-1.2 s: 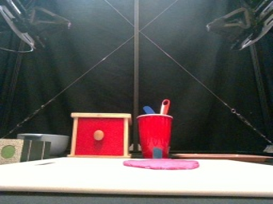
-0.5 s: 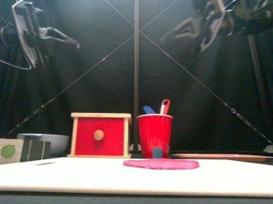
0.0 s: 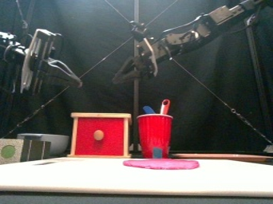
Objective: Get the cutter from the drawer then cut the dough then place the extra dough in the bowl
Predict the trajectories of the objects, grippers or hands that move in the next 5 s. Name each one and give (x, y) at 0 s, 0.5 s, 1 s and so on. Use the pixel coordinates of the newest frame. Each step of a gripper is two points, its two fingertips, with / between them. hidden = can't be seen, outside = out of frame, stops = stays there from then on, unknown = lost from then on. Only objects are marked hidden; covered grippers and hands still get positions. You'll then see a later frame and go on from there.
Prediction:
red drawer with wooden knob: (101, 137) (101, 137) (101, 137) (101, 137) (101, 137) (101, 137) (101, 137) (100, 137) (98, 137) (97, 136) (94, 136)
left gripper: (81, 83)/(80, 86) (93, 107)/(91, 111) (94, 118)/(92, 121) (101, 123)/(92, 132) (109, 128)/(91, 144) (107, 132)/(95, 143) (106, 135)/(97, 143) (105, 134)/(96, 143) (104, 134)/(94, 143) (104, 134)/(93, 143) (101, 134)/(91, 143)
right gripper: (113, 80)/(115, 83) (99, 112)/(101, 113) stops

